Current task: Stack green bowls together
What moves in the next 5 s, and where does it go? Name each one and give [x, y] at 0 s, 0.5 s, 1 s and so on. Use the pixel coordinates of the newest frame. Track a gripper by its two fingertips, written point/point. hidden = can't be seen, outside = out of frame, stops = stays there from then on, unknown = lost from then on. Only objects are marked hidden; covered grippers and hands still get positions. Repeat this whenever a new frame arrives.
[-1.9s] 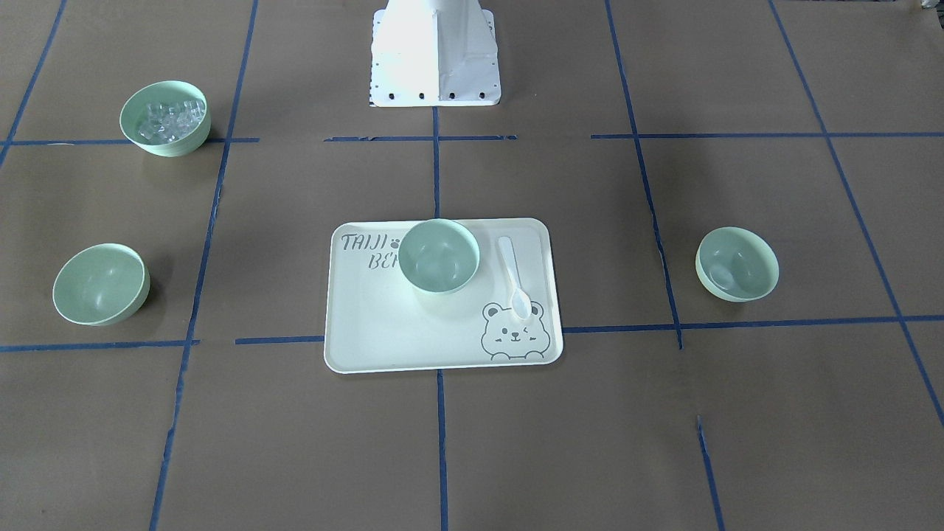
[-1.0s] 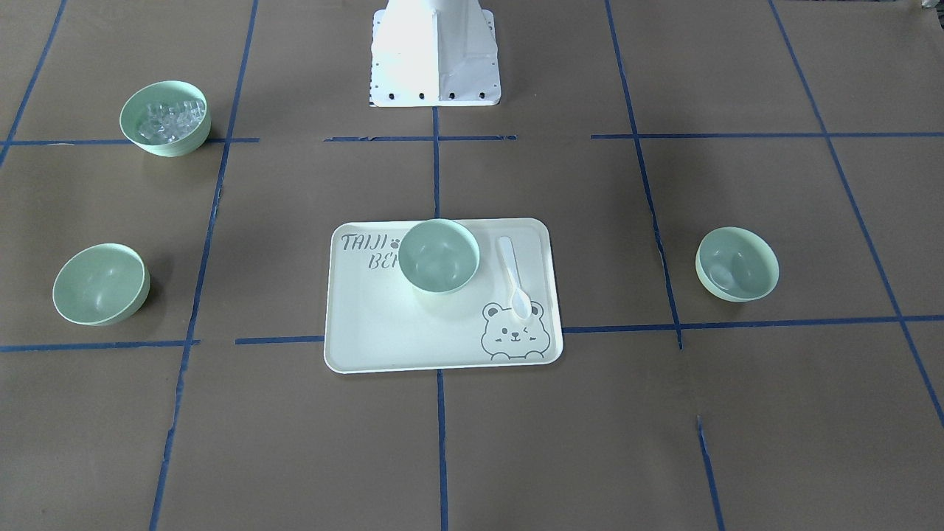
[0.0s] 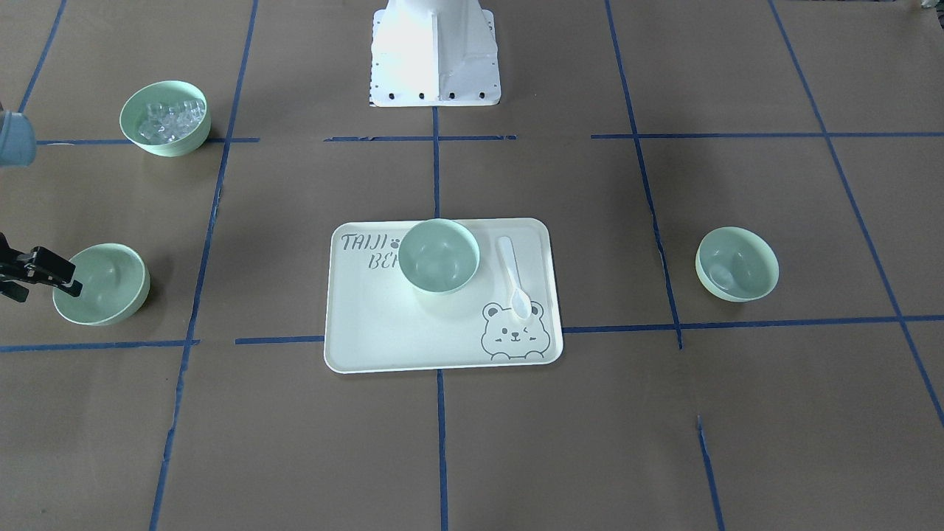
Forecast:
empty green bowl: [102, 285] [111, 281] [126, 276] [233, 259] [340, 242] [445, 226] [444, 232] [442, 238] [441, 242] stops
robot's left gripper: outside outside outside outside outside outside outside outside outside/[936, 194] [873, 241]/[821, 238] [824, 261]/[774, 258]
robot's right gripper: [77, 293]/[27, 298] [83, 297]/[58, 299] [100, 284]/[98, 284] [294, 246]/[292, 246] [408, 222]/[405, 222] [410, 230]/[408, 230] [408, 239]/[406, 239] [411, 241]/[402, 241] [424, 234]/[376, 232] [331, 230]/[279, 229] [298, 230]/[246, 231]

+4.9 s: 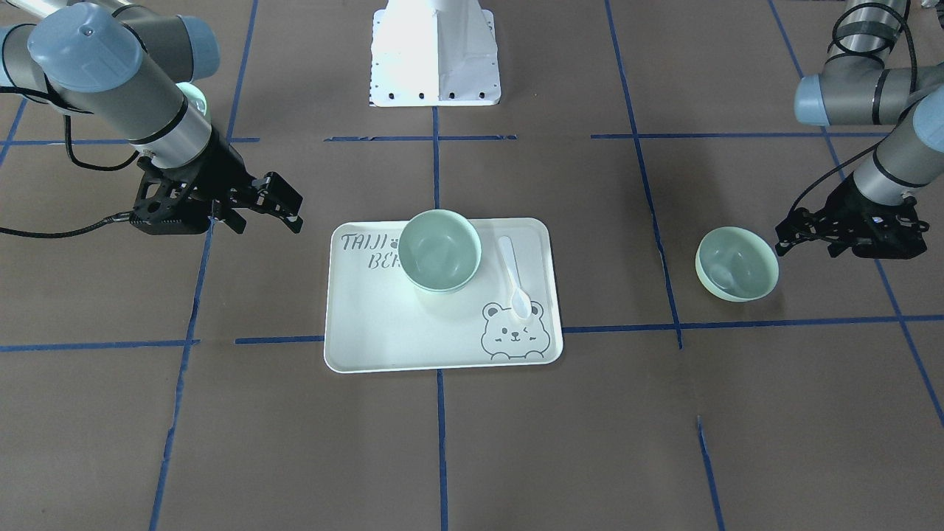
empty green bowl: [736, 264] [736, 264] [731, 262] [645, 261] [494, 262] [441, 254] stops
robot's left gripper: [834, 257]/[783, 255] [811, 270]/[764, 266] [776, 272]/[761, 271] [693, 265]/[691, 265] [524, 258]/[521, 259] [481, 250]/[478, 251] [478, 244]/[476, 244] [474, 236]/[471, 237] [482, 238]/[466, 241] [518, 226]/[467, 229] [698, 242]/[640, 229]
robot's right gripper: [300, 230]/[248, 231] [297, 230]/[245, 231] [298, 229]/[246, 230] [283, 229]/[231, 230] [192, 237]/[136, 242] [174, 241]/[117, 246] [173, 245]/[117, 249] [175, 245]/[118, 250] [174, 245]/[118, 250] [161, 248]/[105, 252] [32, 279]/outside

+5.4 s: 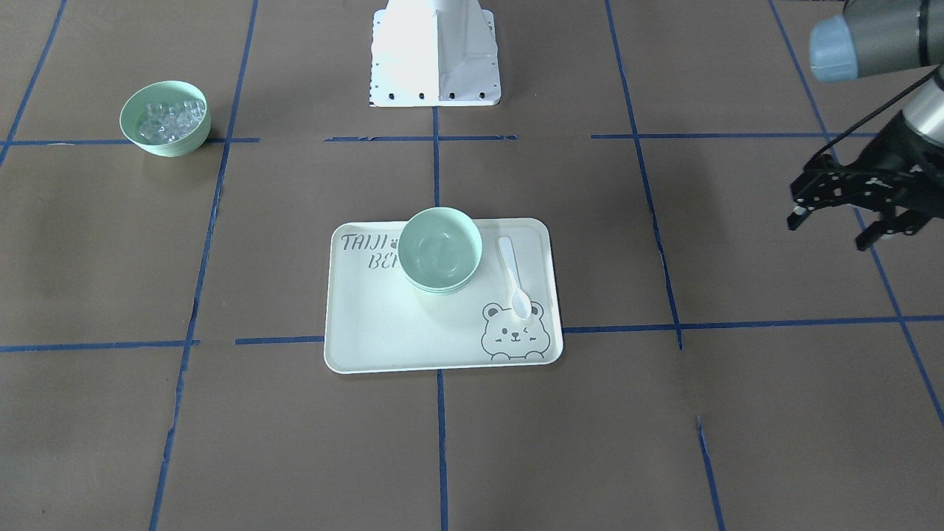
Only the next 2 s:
robot's left gripper: [911, 250]/[843, 229] outside outside outside outside

